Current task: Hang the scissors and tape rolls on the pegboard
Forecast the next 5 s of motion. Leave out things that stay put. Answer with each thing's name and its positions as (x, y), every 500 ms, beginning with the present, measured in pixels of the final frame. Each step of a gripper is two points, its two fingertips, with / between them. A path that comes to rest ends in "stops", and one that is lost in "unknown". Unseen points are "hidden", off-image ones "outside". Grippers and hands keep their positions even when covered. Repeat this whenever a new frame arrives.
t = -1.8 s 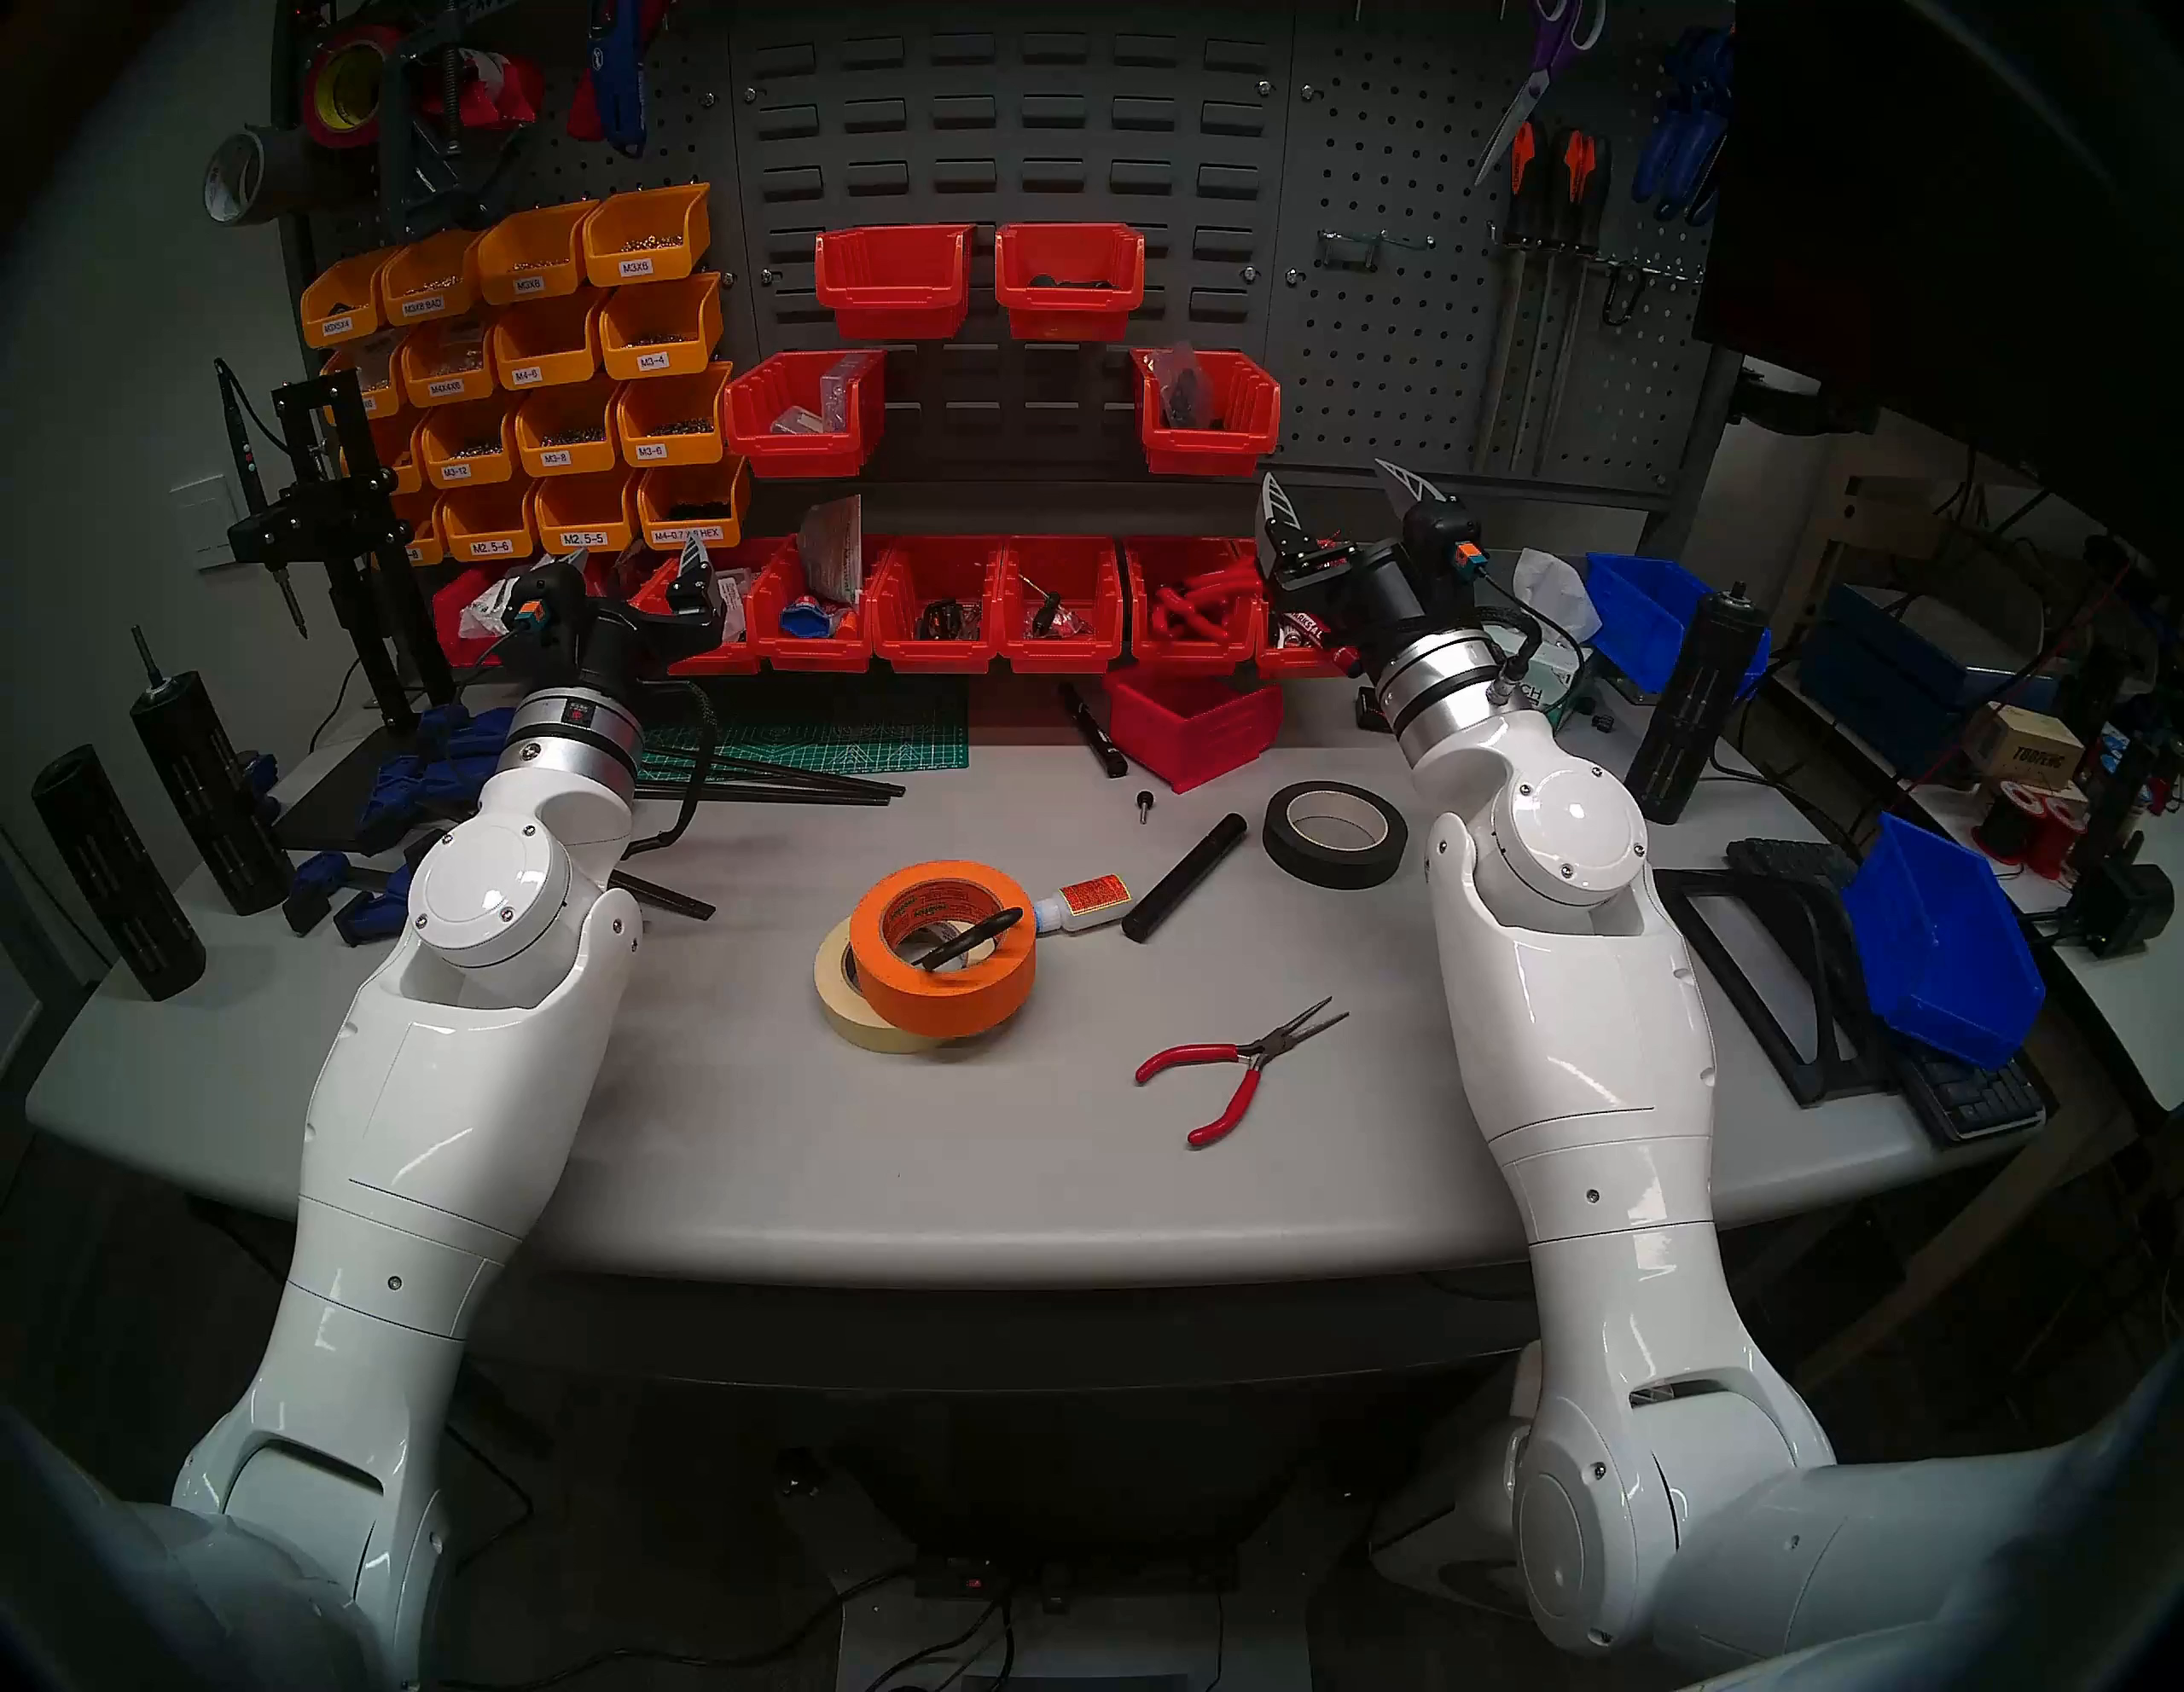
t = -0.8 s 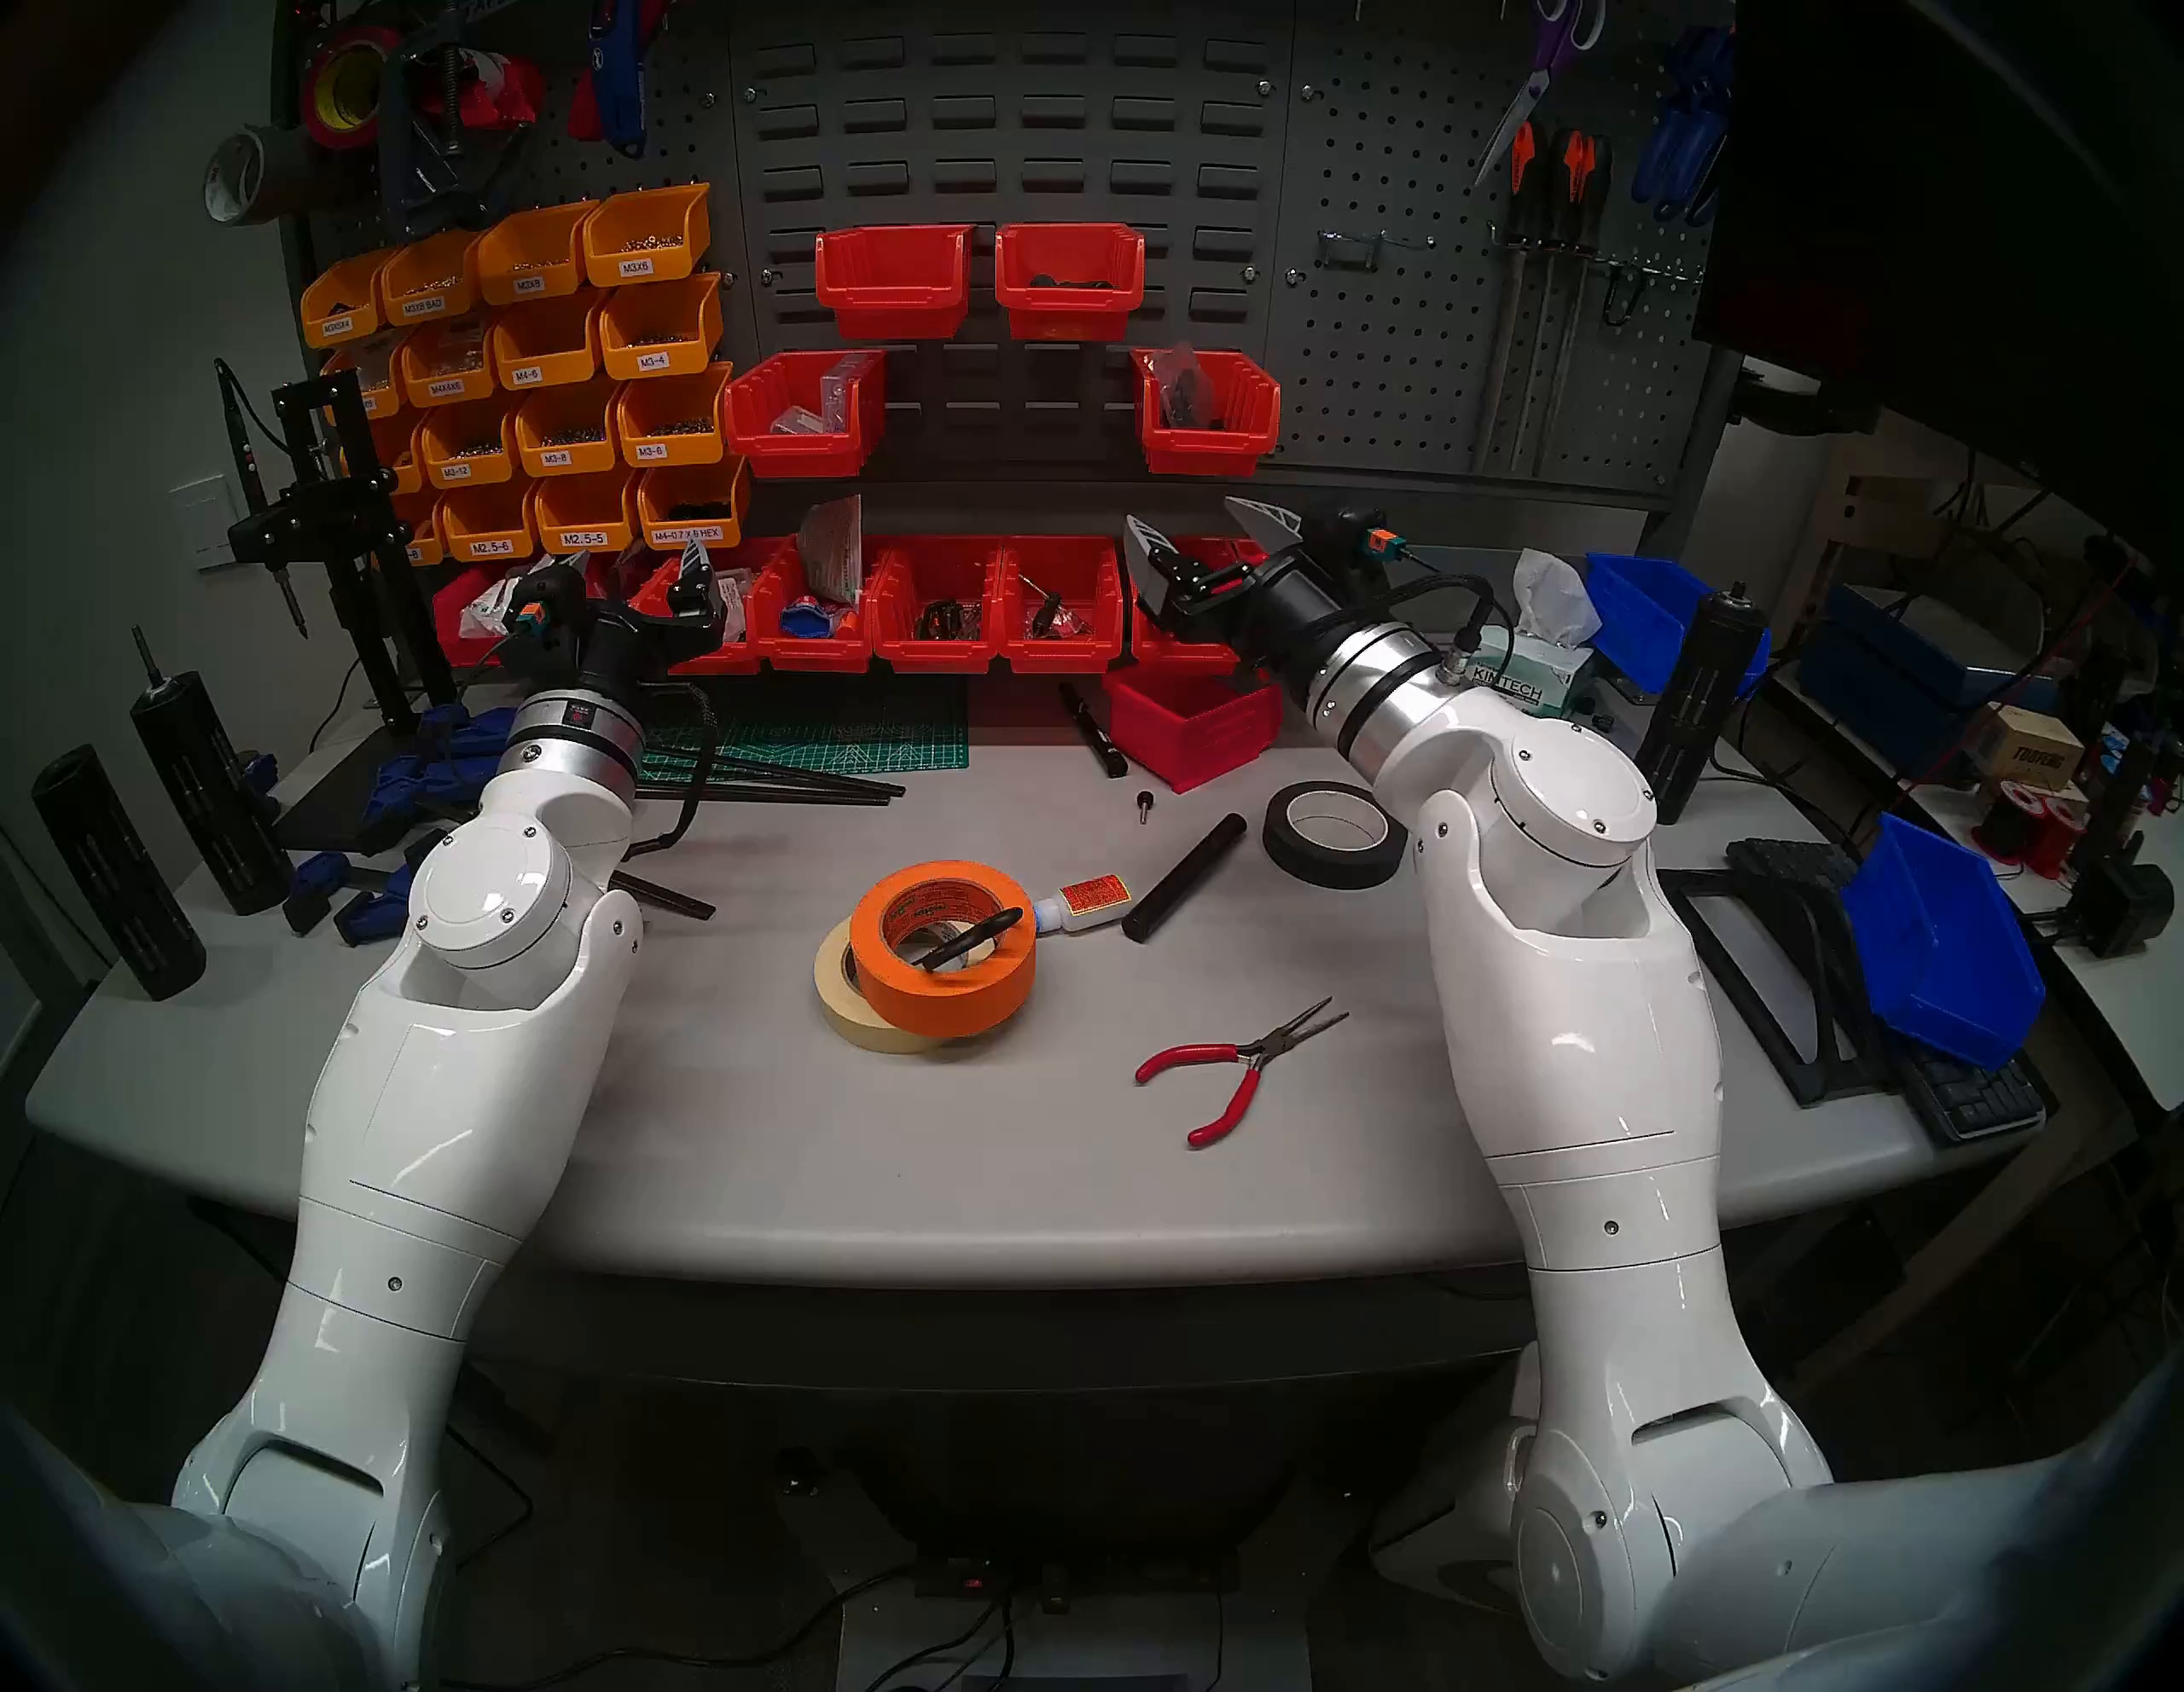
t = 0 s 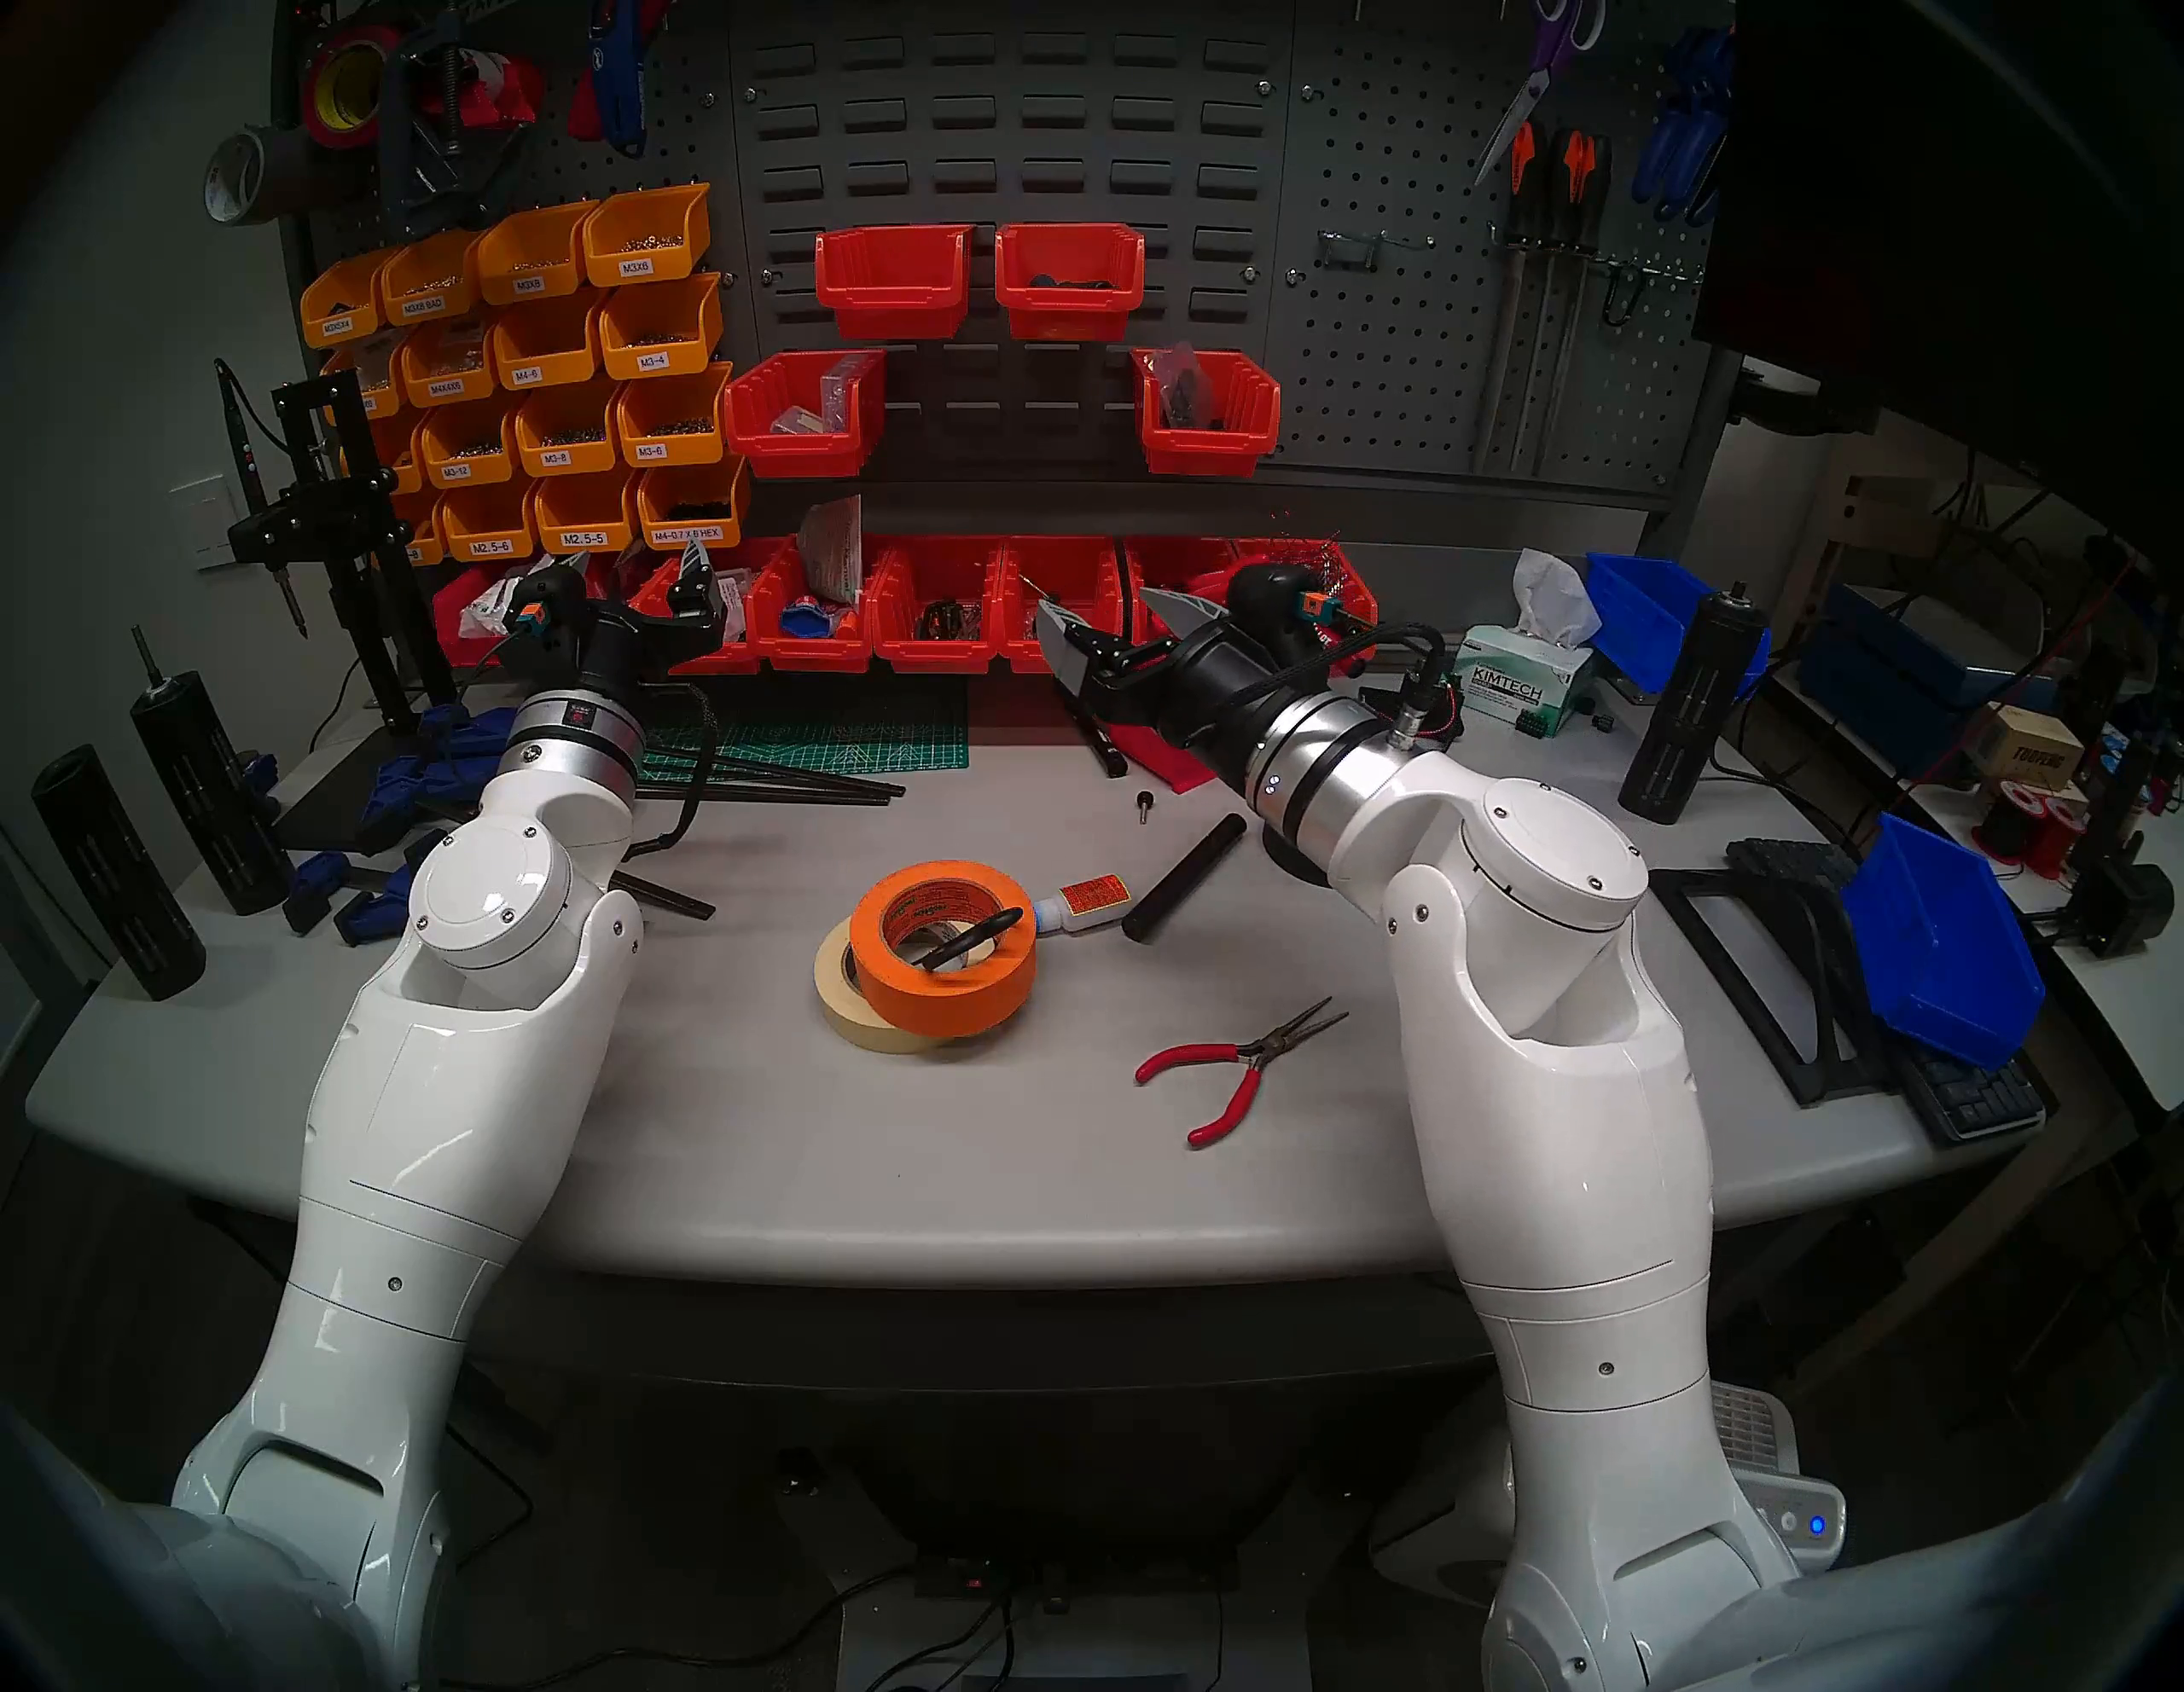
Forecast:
robot's right gripper: (1182, 624)/(1087, 638) (1173, 640)/(1076, 650) (1136, 669)/(1043, 681) (1059, 762)/(966, 787) (1050, 774)/(949, 813) (1088, 802)/(987, 846) (1087, 797)/(990, 844) (1068, 809)/(972, 854) (1126, 823)/(1035, 877) (1171, 842)/(1089, 906) (1184, 869)/(1115, 929)

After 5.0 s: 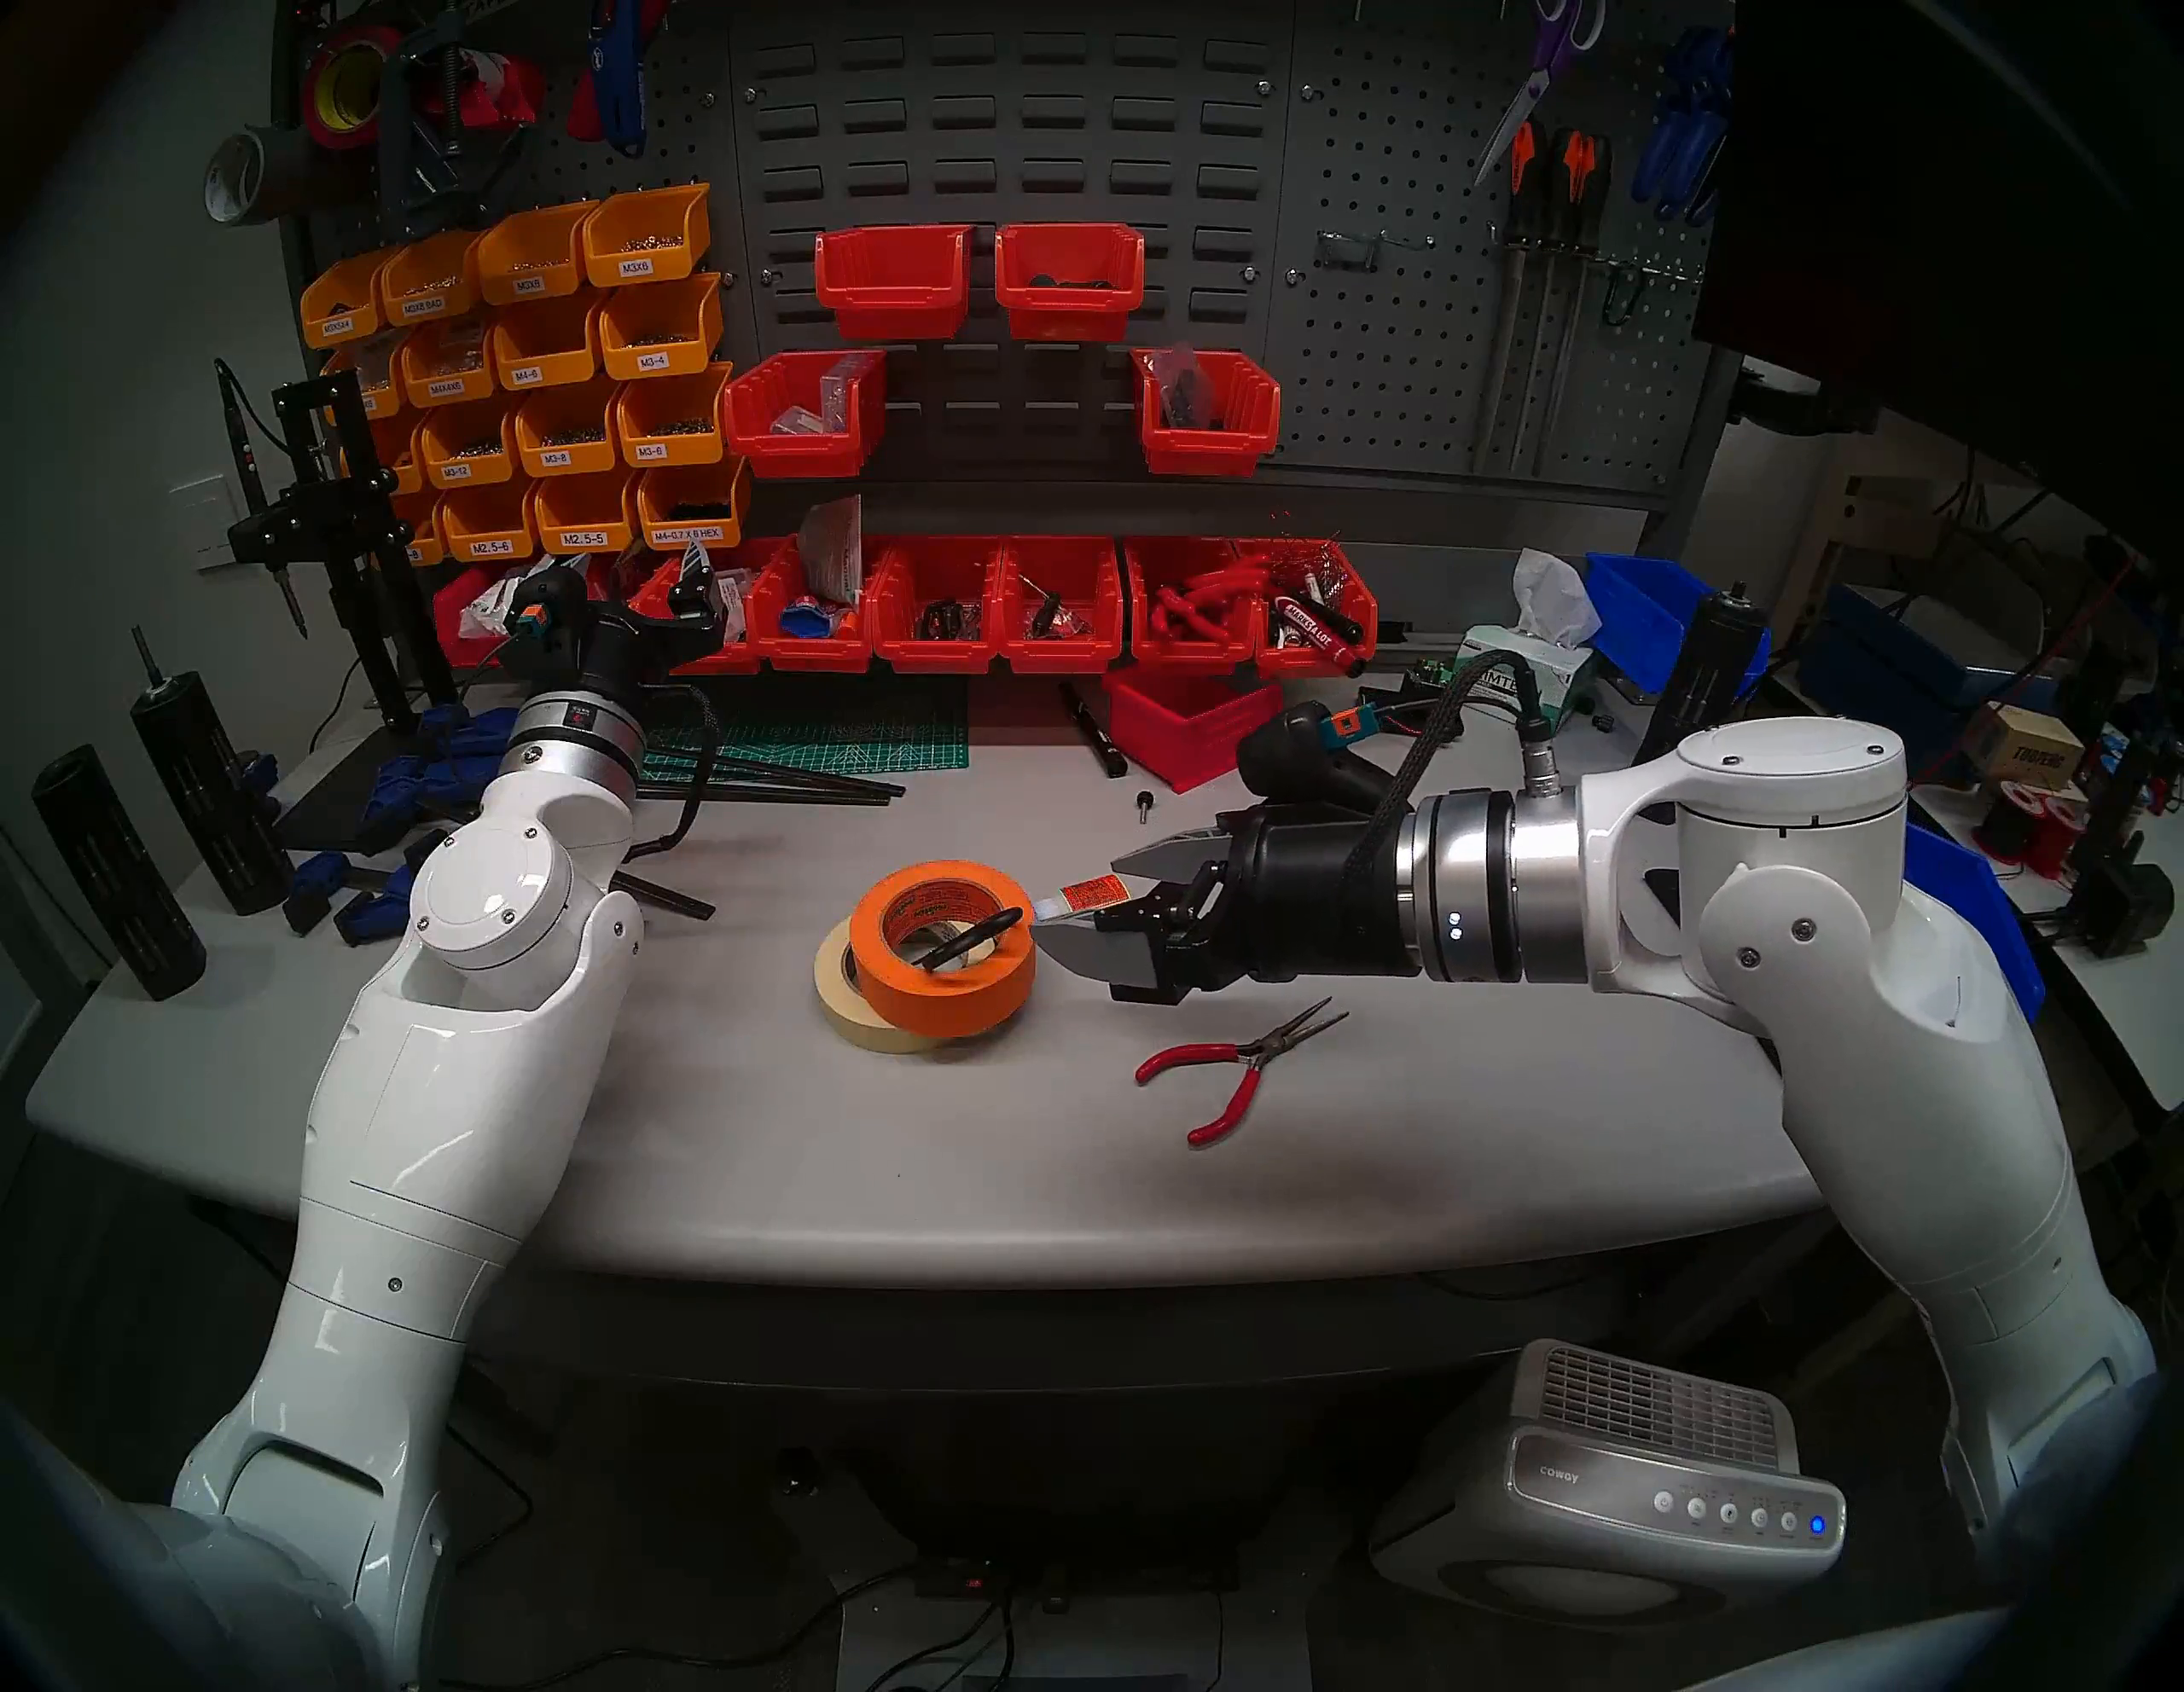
robot's left gripper: (575, 587)/(684, 574) (575, 587)/(684, 574) (575, 588)/(684, 574) (575, 588)/(684, 574) (575, 588)/(684, 574) (574, 575)/(681, 567) (538, 551)/(643, 561) (528, 555)/(633, 568) (528, 555)/(633, 569) (526, 555)/(630, 569) (508, 568)/(596, 589)
robot's right gripper: (1184, 869)/(1115, 929) (1199, 842)/(1132, 909) (1143, 767)/(1090, 790) (1093, 722)/(1040, 711) stops

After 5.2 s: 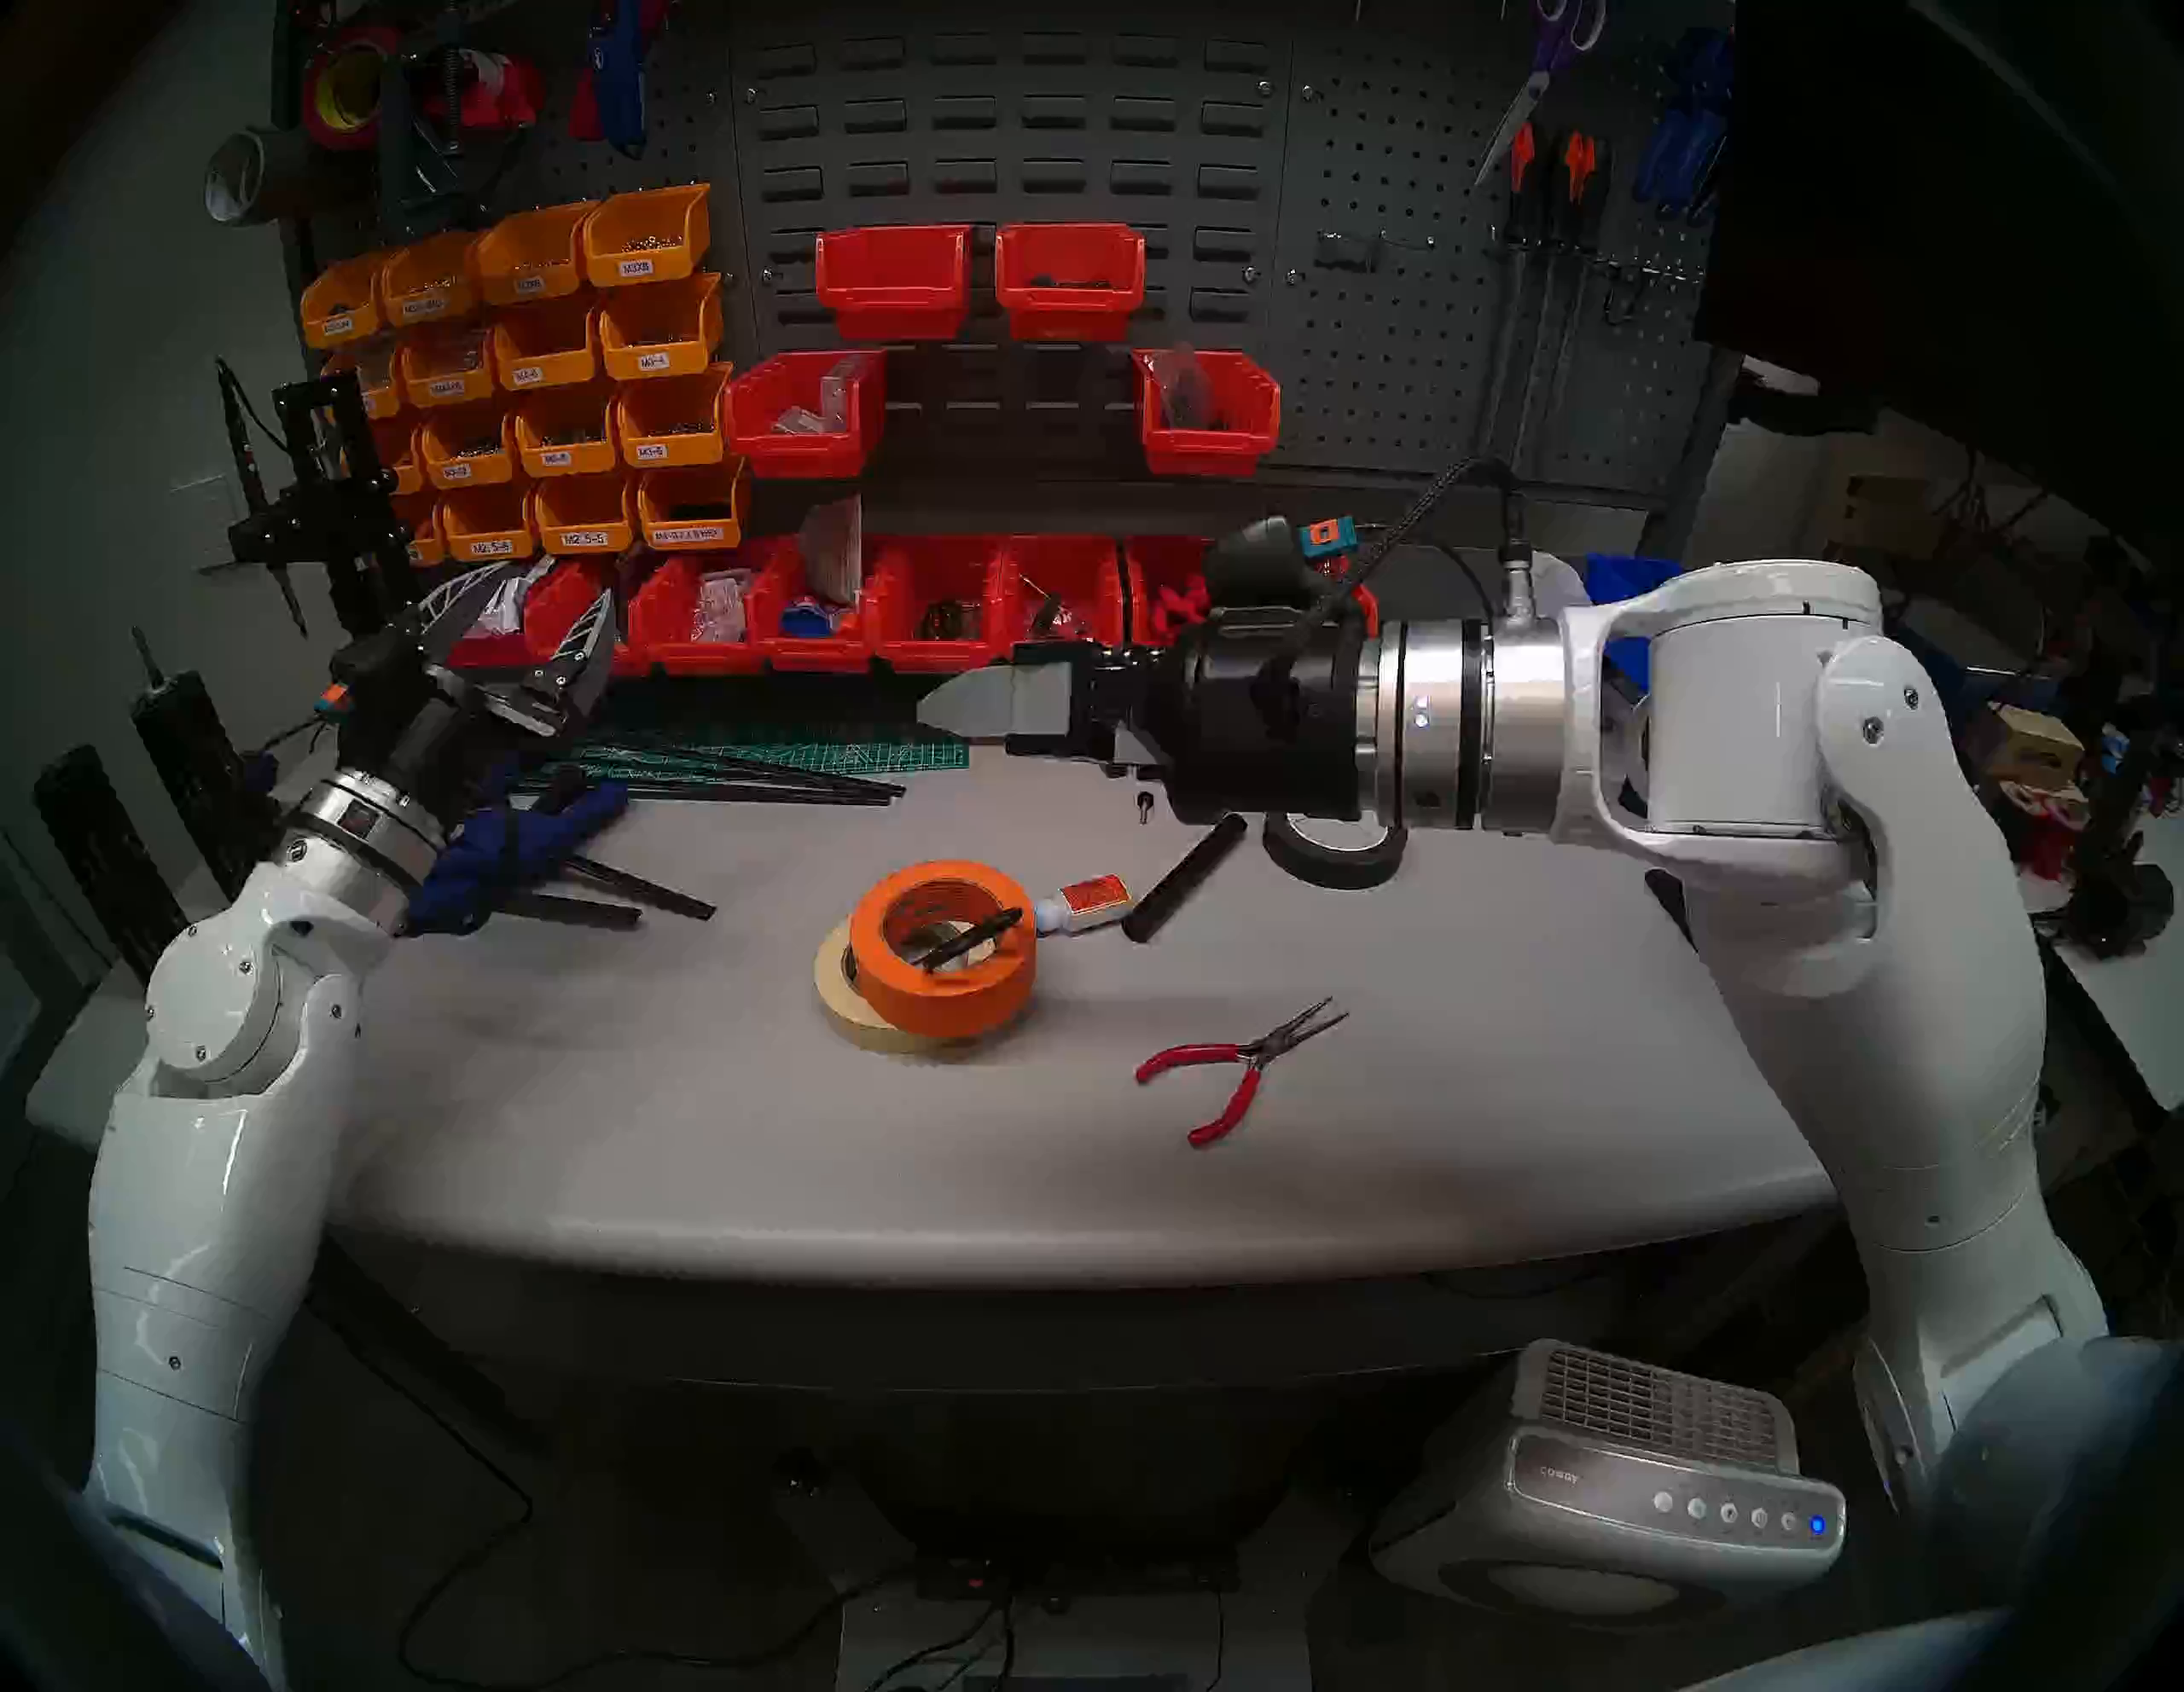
robot's left gripper: (472, 601)/(575, 632) (399, 650)/(497, 703) (331, 705)/(413, 772) (343, 751)/(426, 799) (338, 750)/(422, 794) (368, 759)/(449, 821) (522, 897)/(610, 1018) (646, 930)/(731, 1081) (745, 935)/(826, 1093) (826, 932)/(901, 1079) (858, 932)/(929, 1067)

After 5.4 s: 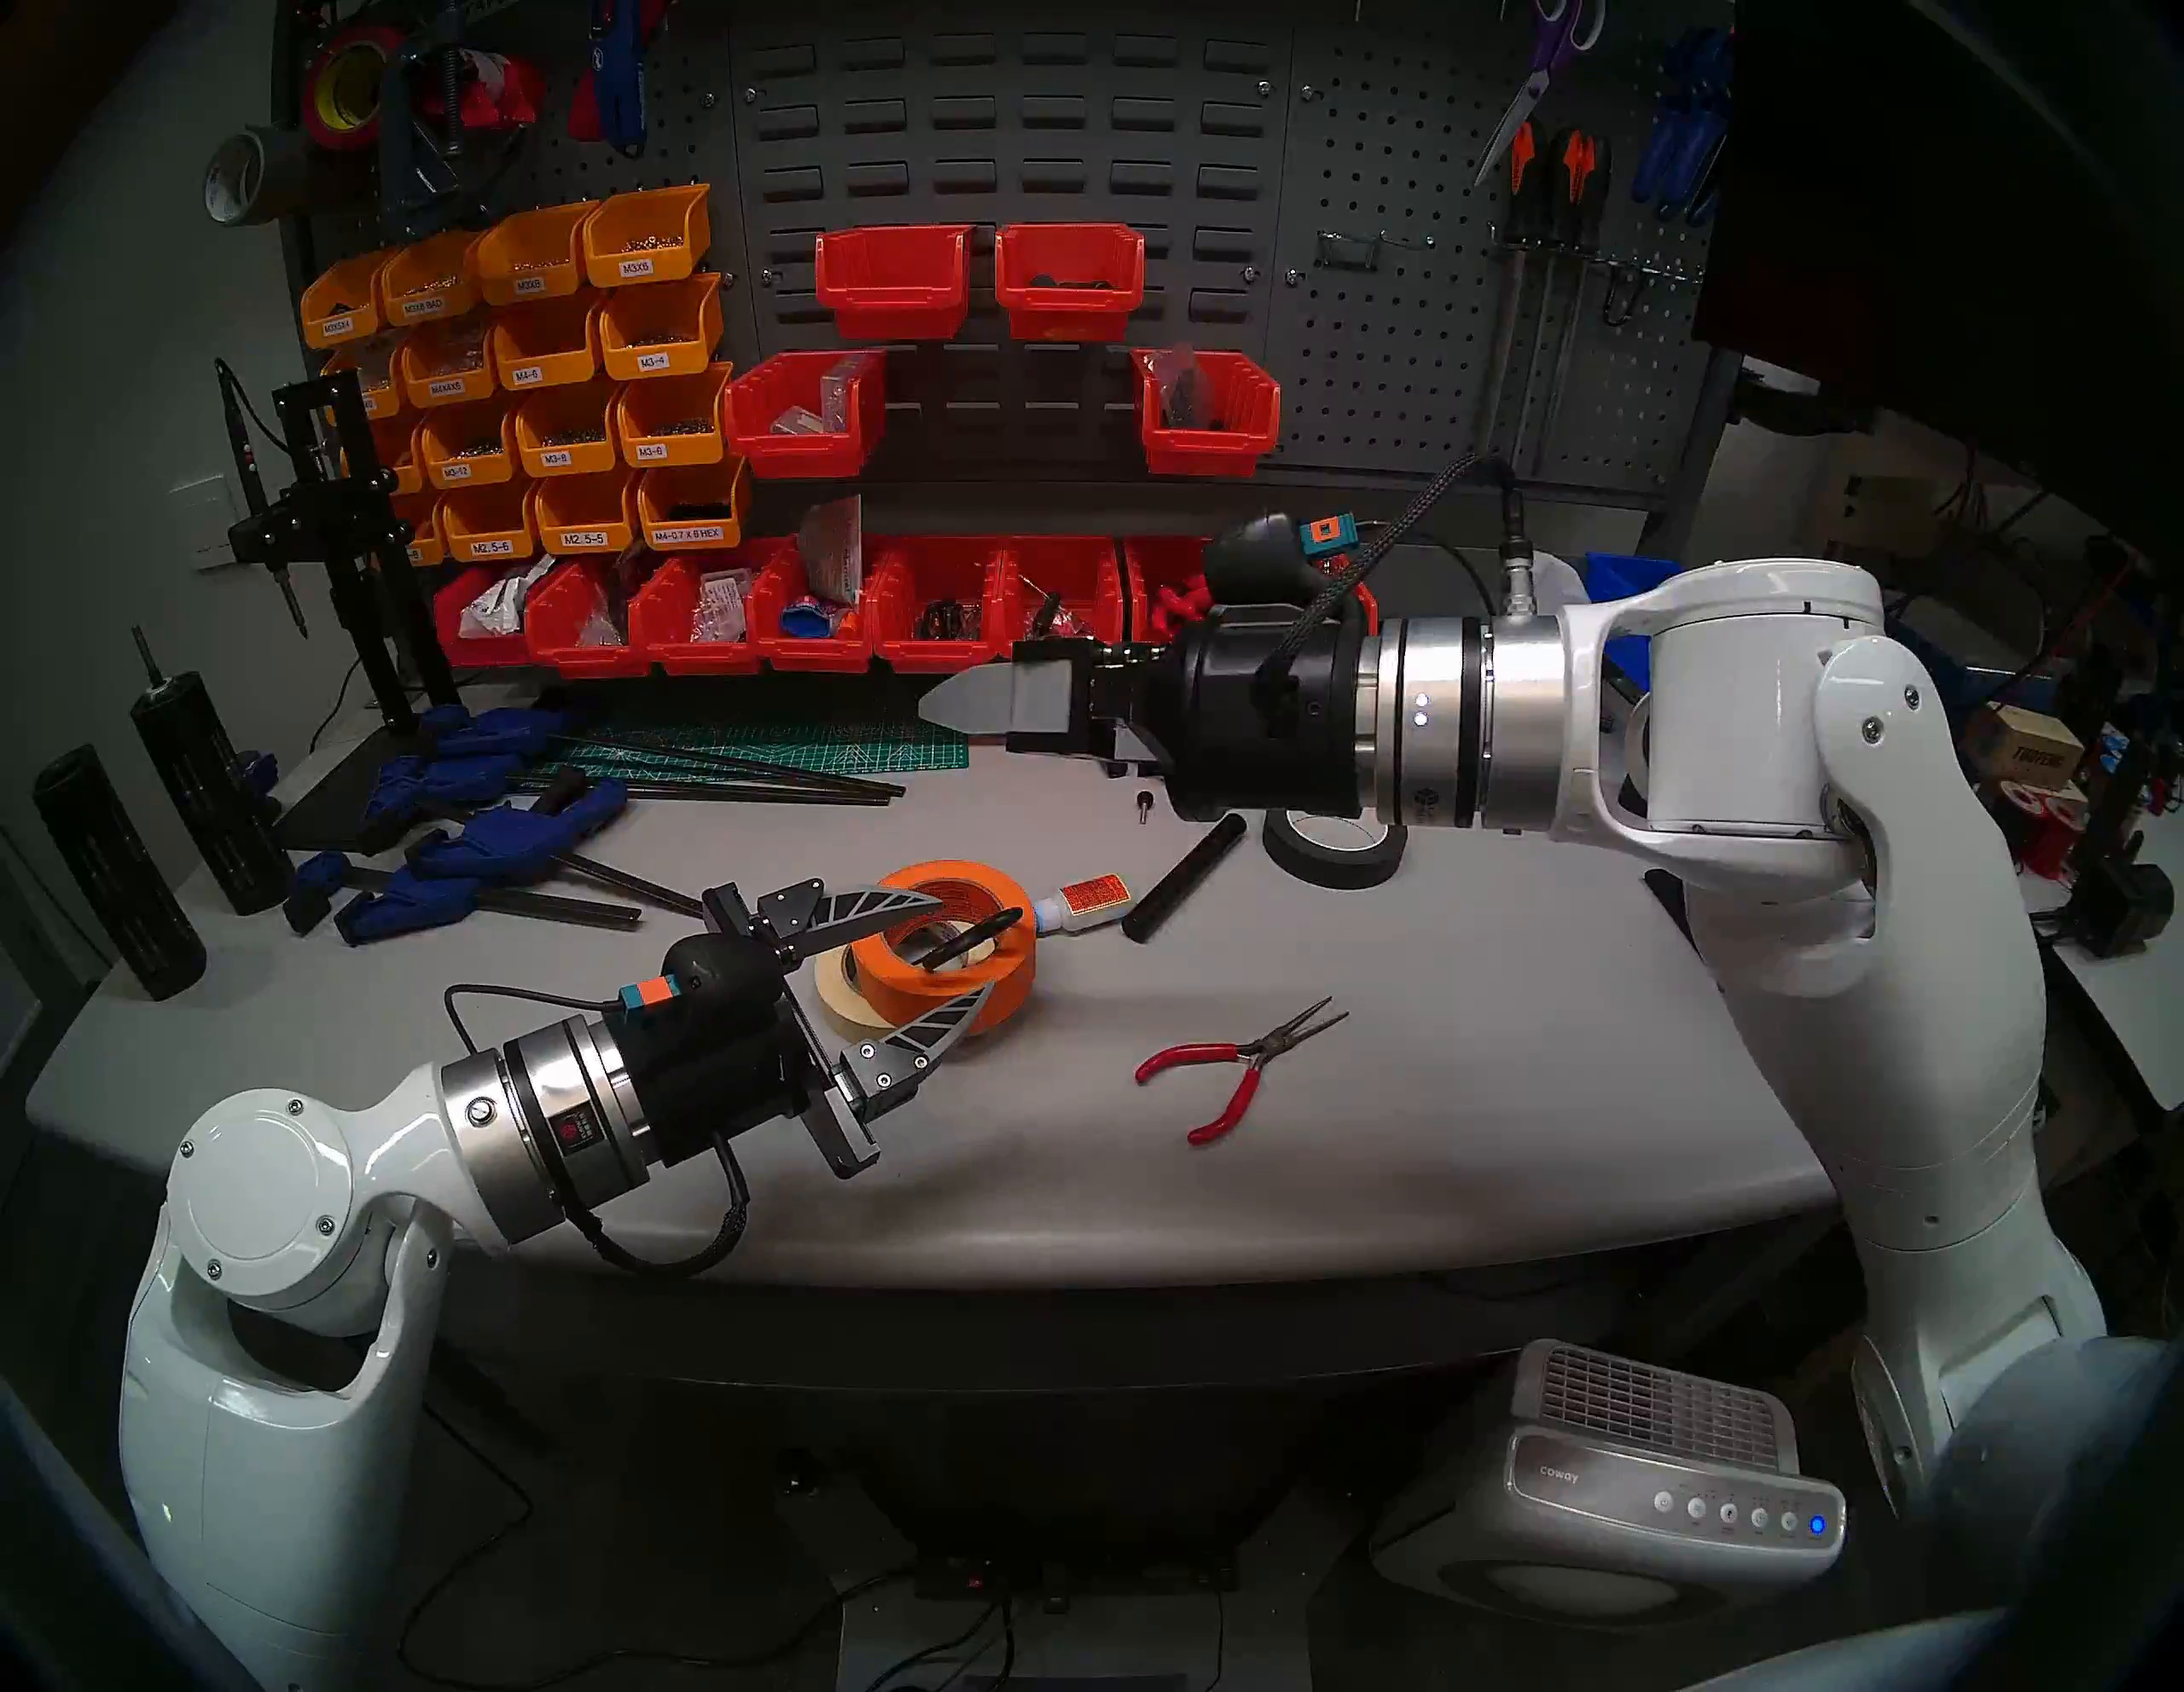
black-handled scissors: (959, 942) (959, 942) (959, 942) (957, 933) (952, 925) (947, 897) (926, 804) (914, 677) (899, 566) (874, 511) (857, 467)
robot's left gripper: (866, 922)/(926, 1022) (869, 932)/(927, 1031) (871, 933)/(930, 1029) (880, 924)/(931, 1003) (880, 943)/(883, 948) (867, 915)/(869, 919) (827, 802)/(831, 807) (777, 625)/(781, 630) (755, 573)/(759, 578) (709, 484)/(712, 489) (717, 466)/(720, 470)

